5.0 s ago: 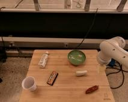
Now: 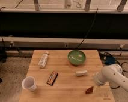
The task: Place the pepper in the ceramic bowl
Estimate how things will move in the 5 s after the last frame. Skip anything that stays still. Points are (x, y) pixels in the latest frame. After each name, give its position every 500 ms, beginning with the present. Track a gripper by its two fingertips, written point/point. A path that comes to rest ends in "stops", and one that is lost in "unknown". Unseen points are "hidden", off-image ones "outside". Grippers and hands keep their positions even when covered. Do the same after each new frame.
robot's right gripper: (94, 93)/(90, 78) (93, 94)/(89, 78) (93, 94)/(89, 79) (93, 95)/(89, 80) (93, 96)/(89, 80) (93, 96)/(89, 81) (93, 97)/(89, 82) (93, 97)/(90, 82) stops

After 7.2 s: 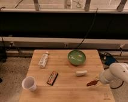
red pepper: (93, 83) (92, 80) (92, 77) (91, 74) (89, 72) (86, 71) (84, 69) (83, 67) (82, 66) (82, 64) (81, 62)
robot's right gripper: (95, 83)/(95, 82) (96, 79)/(95, 78) (94, 75)/(94, 75) (93, 74)/(92, 73) (91, 72)/(90, 72) (89, 71)/(88, 70) (87, 69)/(86, 68) (86, 67)/(86, 66) (85, 65)/(85, 64) (84, 63)/(84, 63) (83, 62)/(83, 61)

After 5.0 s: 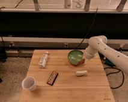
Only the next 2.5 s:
red pepper: (81, 62) (80, 61) (80, 60) (79, 59) (79, 59) (78, 59)
robot's right gripper: (83, 62)/(83, 61) (83, 61)/(83, 60) (82, 60)/(82, 59) (82, 60)/(81, 59) (81, 59)/(81, 59) (81, 59)/(81, 58)

